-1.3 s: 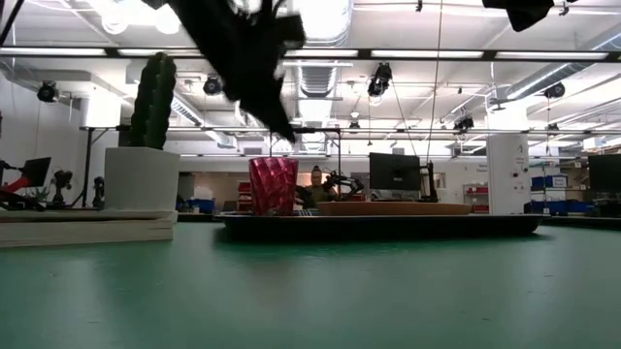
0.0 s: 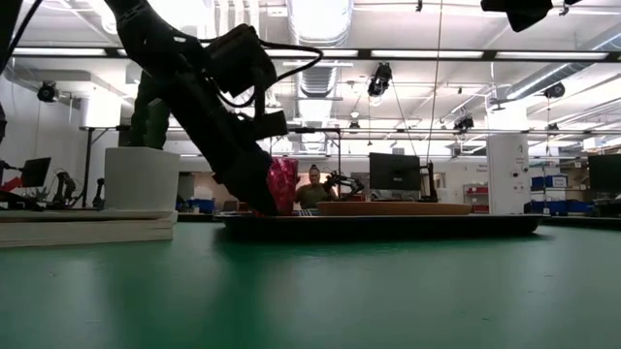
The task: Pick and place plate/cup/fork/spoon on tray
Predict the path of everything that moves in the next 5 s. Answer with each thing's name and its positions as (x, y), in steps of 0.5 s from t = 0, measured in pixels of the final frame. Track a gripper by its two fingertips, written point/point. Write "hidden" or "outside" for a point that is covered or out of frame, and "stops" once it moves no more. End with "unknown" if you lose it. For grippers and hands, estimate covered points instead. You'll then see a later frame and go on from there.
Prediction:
robot's left gripper: (281, 209)/(282, 209) (281, 209)/(281, 210) (285, 203)/(286, 203) (278, 178)/(280, 179) (270, 180)/(271, 181) (282, 160)/(283, 160) (234, 53)/(233, 52) (176, 49)/(176, 48) (157, 59)/(156, 58) (159, 66)/(159, 65) (164, 83)/(163, 82)
robot's right gripper: (482, 13)/(479, 16) (480, 14)/(477, 17) (480, 14)/(477, 17) (480, 15)/(477, 17) (480, 15)/(477, 17) (481, 26)/(478, 28) (499, 43)/(495, 44) (526, 45)/(521, 47) (535, 37)/(535, 38) (537, 65)/(537, 65) (524, 69)/(524, 69)

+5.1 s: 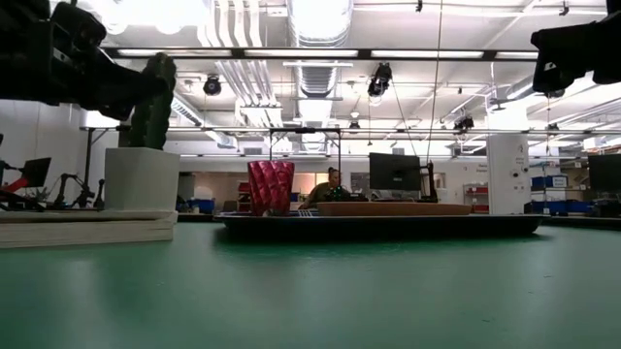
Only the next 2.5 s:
robot's left gripper: (165, 87)/(164, 86) (168, 109)/(168, 108) (169, 128)/(168, 128) (168, 147)/(167, 147) (165, 168)/(164, 168) (161, 187)/(160, 187)
robot's right gripper: (524, 69)/(524, 69) (506, 90)/(506, 90) (474, 119)/(474, 119) stops

